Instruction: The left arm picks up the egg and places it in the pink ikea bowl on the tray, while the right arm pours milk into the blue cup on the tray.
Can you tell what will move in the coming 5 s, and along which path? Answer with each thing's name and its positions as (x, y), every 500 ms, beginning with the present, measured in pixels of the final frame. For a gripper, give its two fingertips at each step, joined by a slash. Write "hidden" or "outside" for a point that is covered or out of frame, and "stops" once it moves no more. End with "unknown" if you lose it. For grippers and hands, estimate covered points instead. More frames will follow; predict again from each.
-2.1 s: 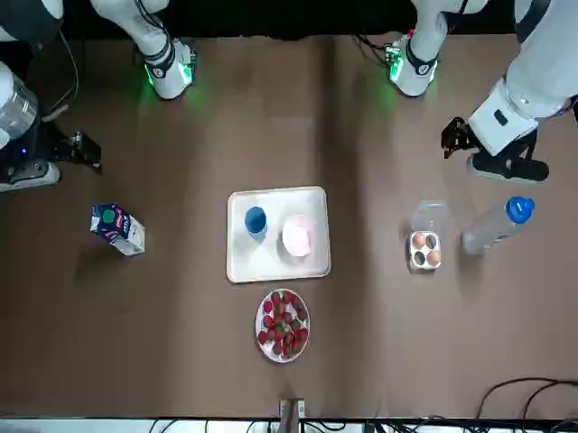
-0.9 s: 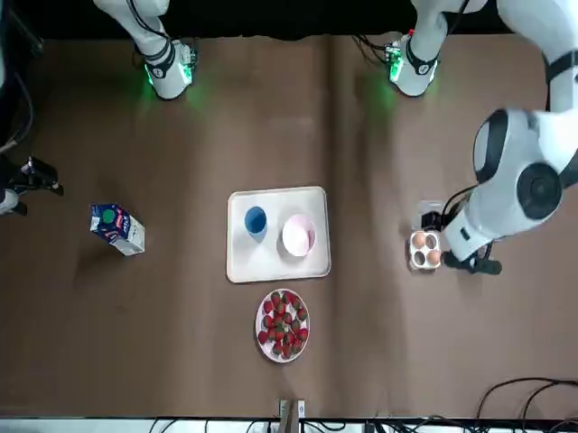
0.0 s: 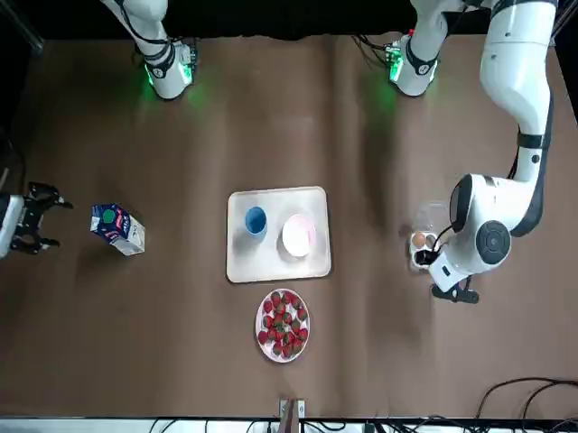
left gripper: (72, 207)/(59, 244) (80, 220)/(71, 258) (85, 225)/(77, 263) (92, 225)/(87, 262) (99, 224)/(98, 260) (104, 224)/(104, 260) (110, 223)/(110, 258) (114, 222)/(115, 255) (117, 222)/(118, 254) (118, 223)/(120, 251) (120, 224)/(121, 246)

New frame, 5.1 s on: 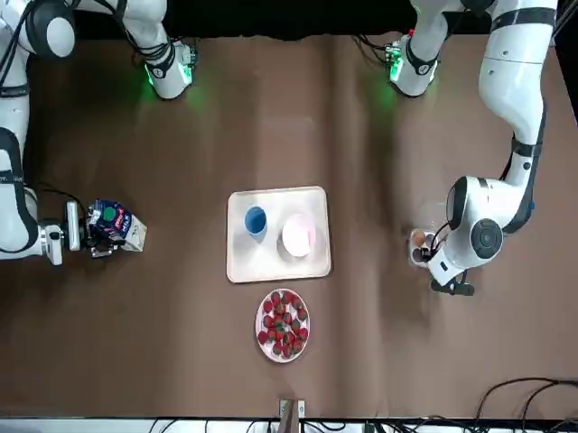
blue and white milk carton: (119, 226) (119, 228) (119, 232) (118, 234) (136, 229) (161, 222) (188, 215) (215, 208) stops
left gripper: (120, 225)/(122, 245) (120, 225)/(121, 247) (120, 226)/(120, 249) (118, 221)/(117, 248) (134, 215)/(132, 243) (162, 208)/(159, 235) (192, 202)/(187, 227) (222, 195)/(215, 219) (225, 196)/(217, 220) (226, 198)/(218, 221) (223, 201)/(214, 224)
right gripper: (427, 256)/(441, 260) (428, 253)/(441, 257) (428, 248)/(443, 252) (391, 239)/(405, 239) (342, 224)/(355, 219) (322, 226)/(335, 220) (306, 232)/(320, 225) (291, 237)/(304, 229) (340, 218)/(360, 215) (393, 197)/(420, 199) (441, 179)/(474, 186)

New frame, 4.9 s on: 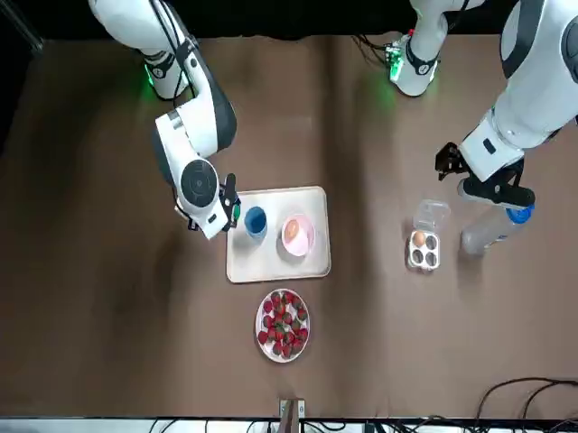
blue and white milk carton: (219, 210) (187, 221) (137, 226) (107, 232) (106, 237) (110, 238) (113, 237) (118, 234) (120, 232) (121, 229) (121, 226)
left gripper: (228, 199)/(219, 222) (191, 210)/(185, 235) (138, 214)/(133, 241) (106, 220)/(103, 247) (105, 226)/(102, 252) (110, 229)/(106, 254) (113, 229)/(110, 253) (117, 227)/(115, 251) (120, 227)/(118, 251) (121, 225)/(120, 253) (121, 222)/(123, 255)
right gripper: (440, 179)/(472, 186) (448, 180)/(482, 186) (452, 179)/(486, 185) (455, 178)/(489, 183) (459, 178)/(494, 182) (463, 178)/(498, 183) stops

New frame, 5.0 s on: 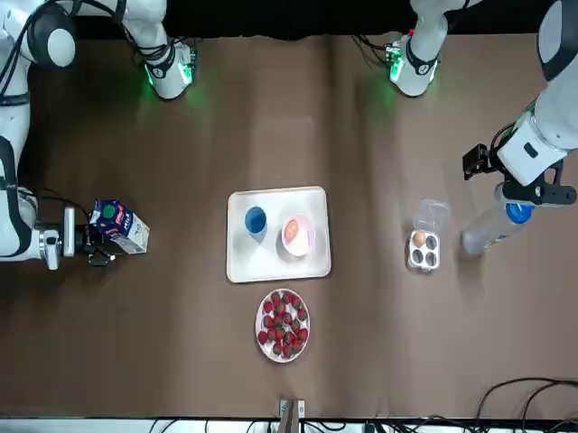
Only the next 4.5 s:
left gripper: (121, 222)/(123, 255) (118, 221)/(120, 254) (115, 220)/(117, 255) (109, 220)/(108, 256) (98, 224)/(93, 262) (89, 228)/(84, 266) (85, 227)/(75, 265) (83, 224)/(65, 261) (90, 226)/(63, 253) (94, 226)/(61, 249)

